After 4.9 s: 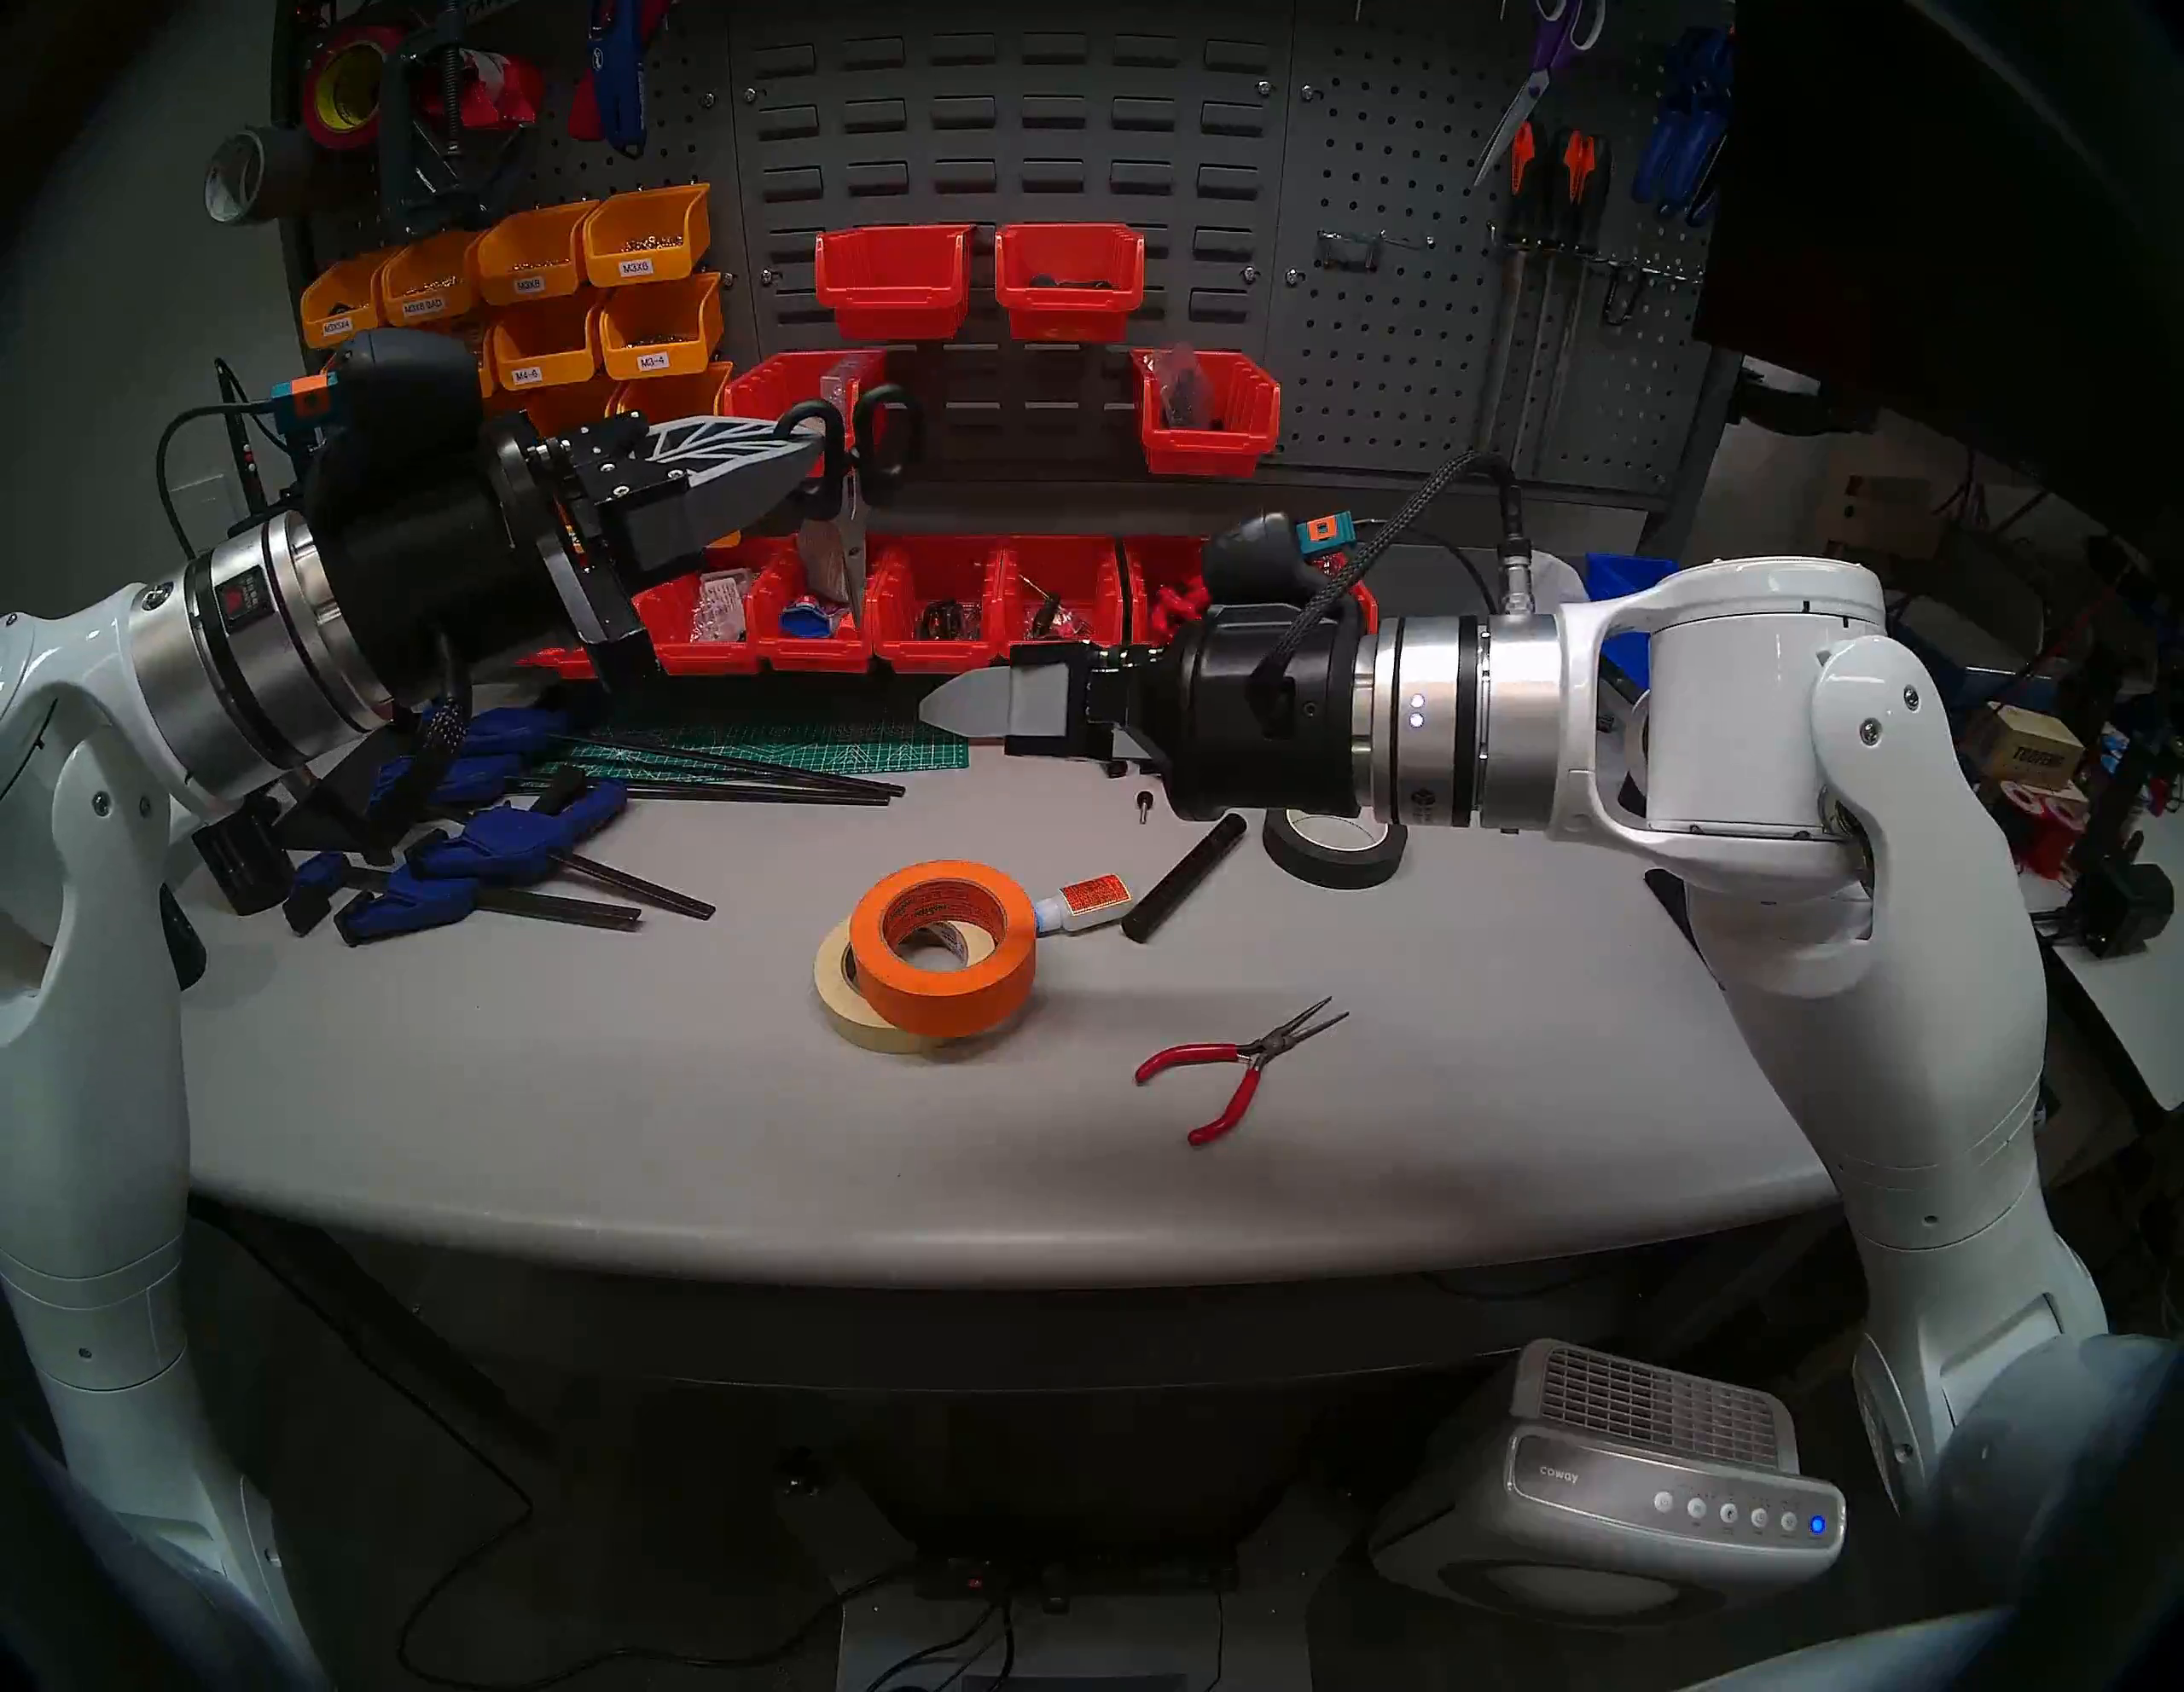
black-handled scissors: (853, 467) (870, 484) (870, 546) (879, 551) (887, 556) (906, 569) (925, 591) (937, 634) (930, 634) (947, 645) (955, 635)
robot's left gripper: (714, 467)/(718, 471) (727, 481)/(730, 486) (728, 527)/(731, 531) (744, 551)/(745, 555) (734, 520)/(737, 523) (754, 506)/(756, 508) (754, 559)/(756, 562) (770, 599)/(771, 602) (763, 592)/(764, 595) (797, 614)/(798, 617) (795, 575)/(814, 648)
robot's right gripper: (1100, 733)/(1023, 712) (1122, 686)/(1023, 723) (1166, 636)/(1075, 715) (1151, 574)/(1074, 662) (1144, 522)/(1097, 616) (1125, 539)/(1106, 654) (1116, 522)/(1103, 641) (1093, 546)/(1089, 609) (1090, 564)/(1089, 597) (1108, 591)/(1107, 595) (1113, 584)/(1113, 588)

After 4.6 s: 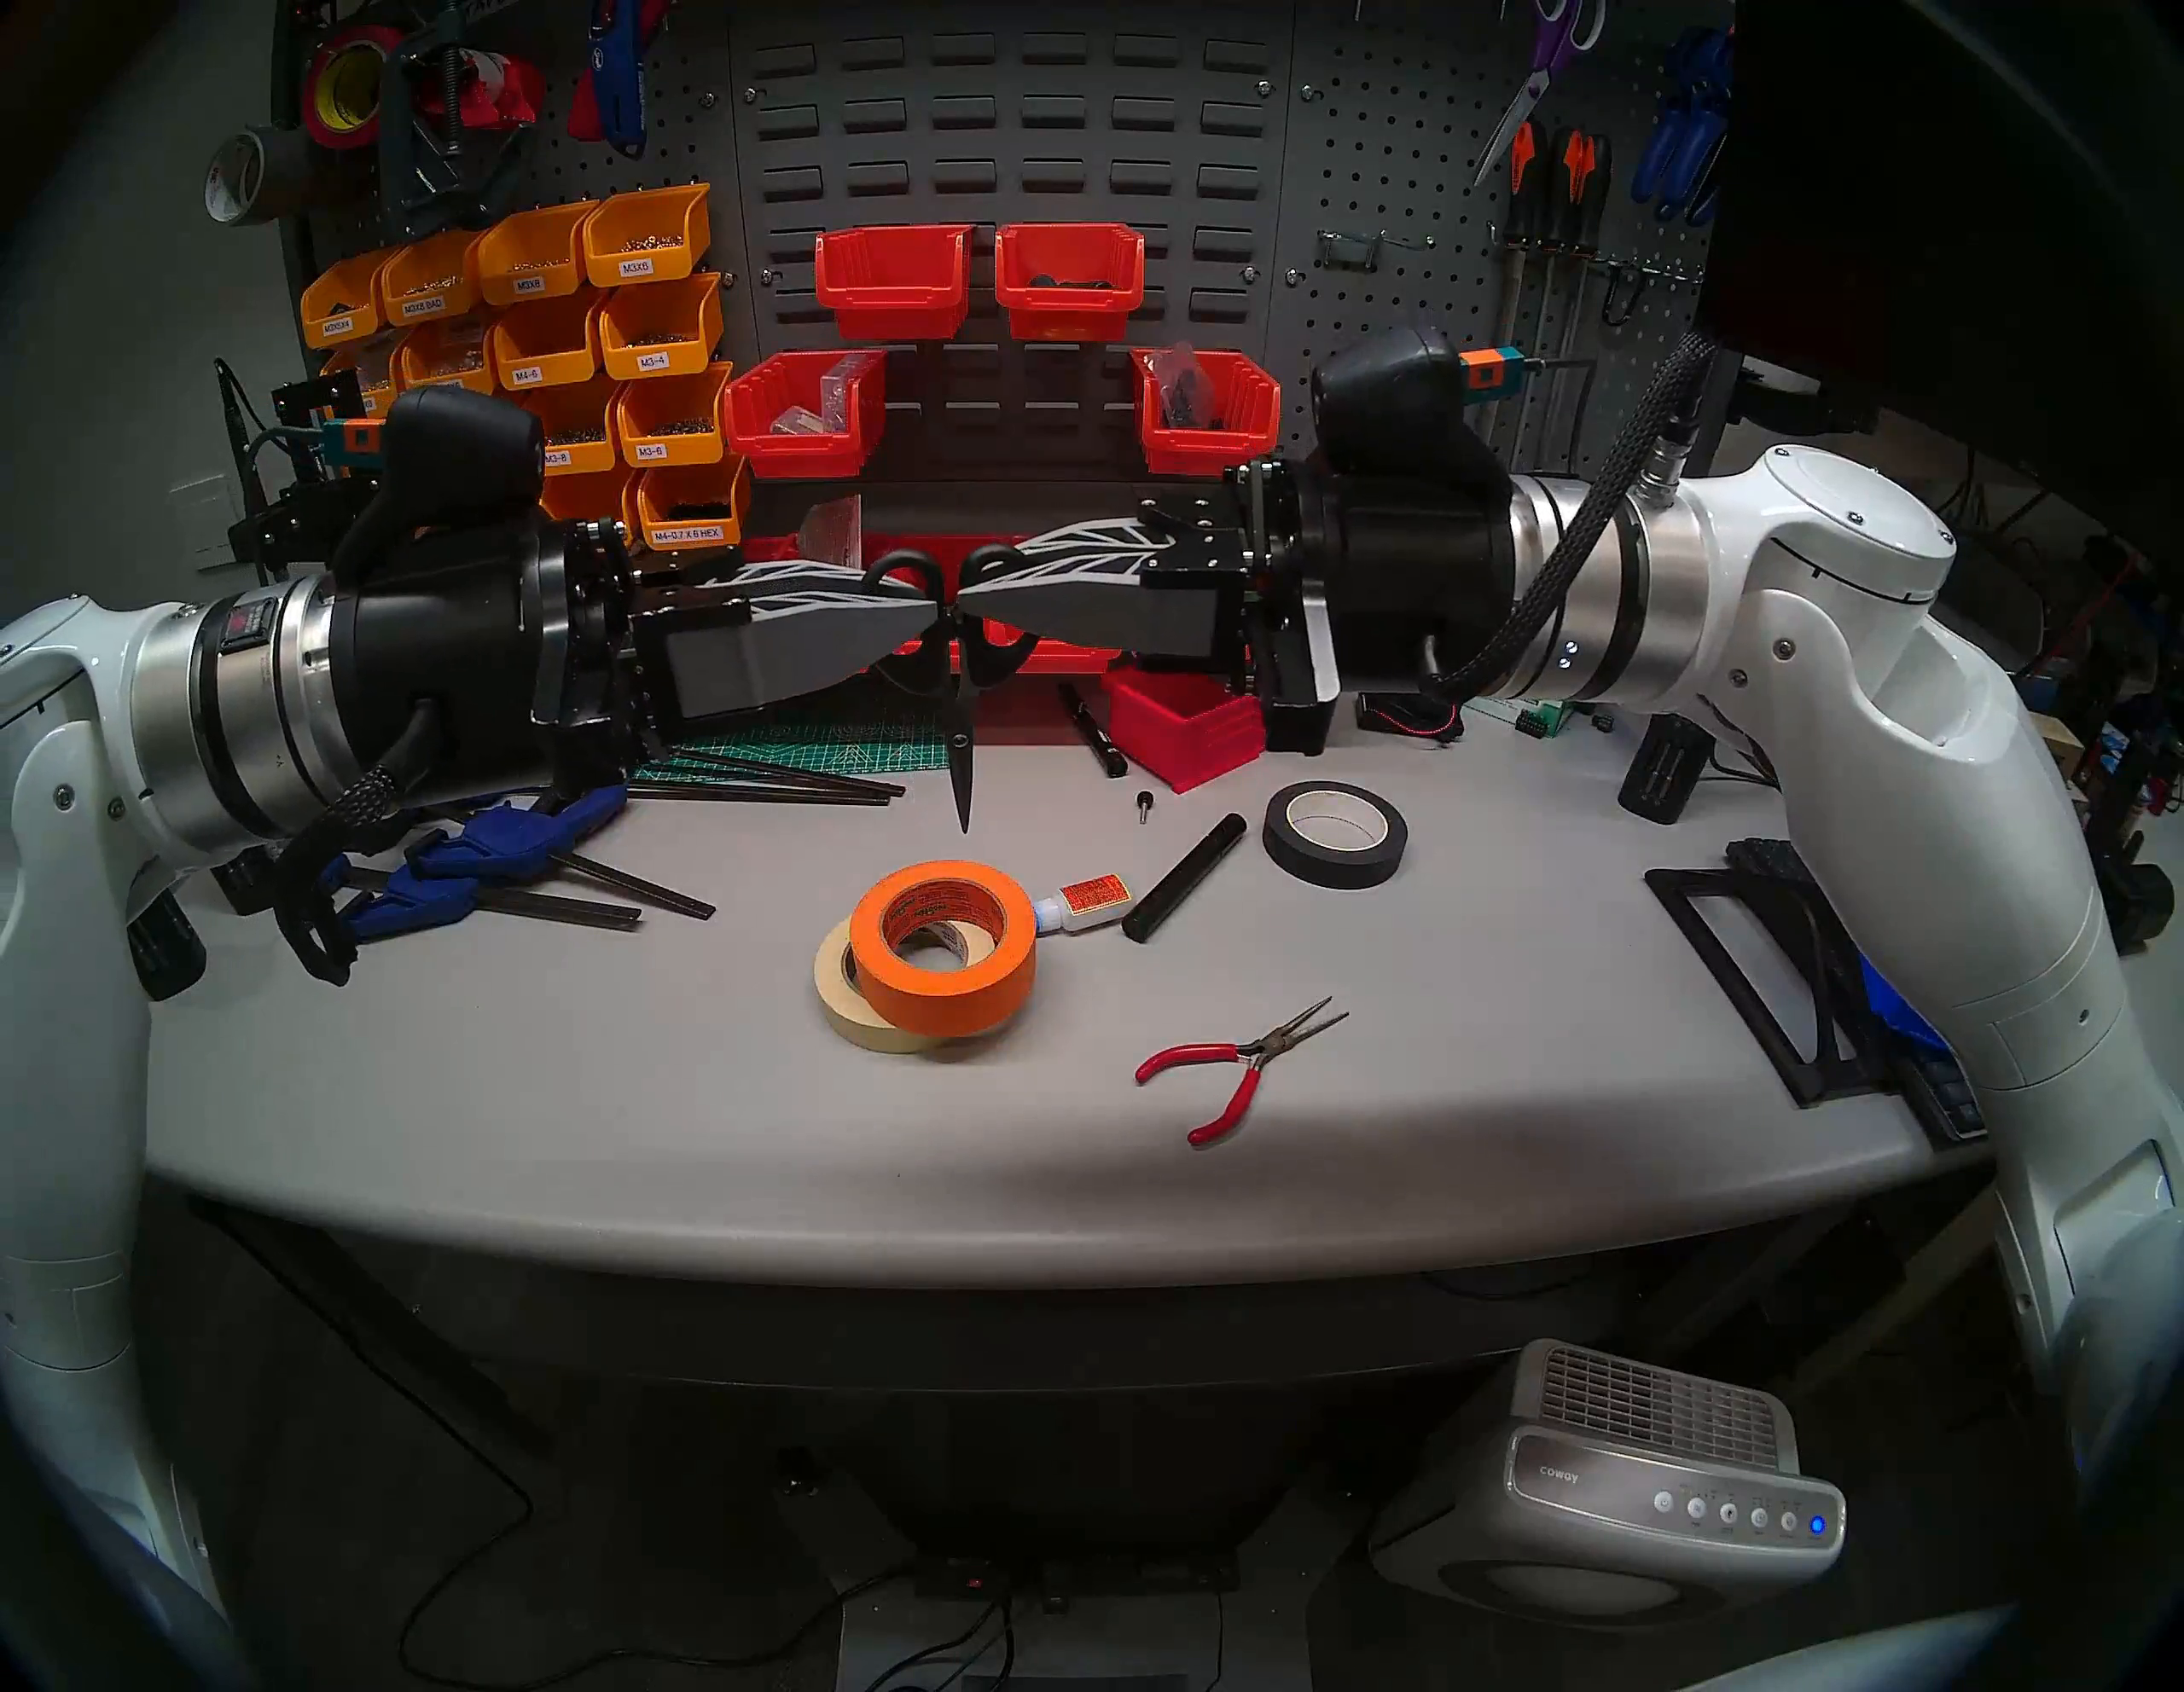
black-handled scissors: (952, 648) (955, 631) (966, 628) (951, 603) (941, 591) (934, 586) (927, 582) (981, 539) (1117, 450) (1247, 339) (1338, 249)
robot's left gripper: (802, 616)/(803, 619) (780, 562)/(802, 634) (587, 462)/(645, 528) (454, 506)/(547, 583) (336, 561)/(432, 610) (326, 562)/(423, 613) (327, 565)/(424, 619) (317, 565)/(412, 622) (319, 567)/(419, 614) (308, 595)/(410, 636) (296, 612)/(397, 650)
robot's right gripper: (1108, 592)/(1108, 596) (1115, 583)/(1115, 586) (1127, 576)/(1126, 579) (1117, 549)/(1116, 552) (1067, 547)/(1066, 550) (1073, 531)/(1072, 534) (1075, 537)/(1074, 540) (1101, 502)/(1100, 504) (1254, 413)/(1253, 415) (1403, 302)/(1402, 302) (1466, 233)/(1465, 233)

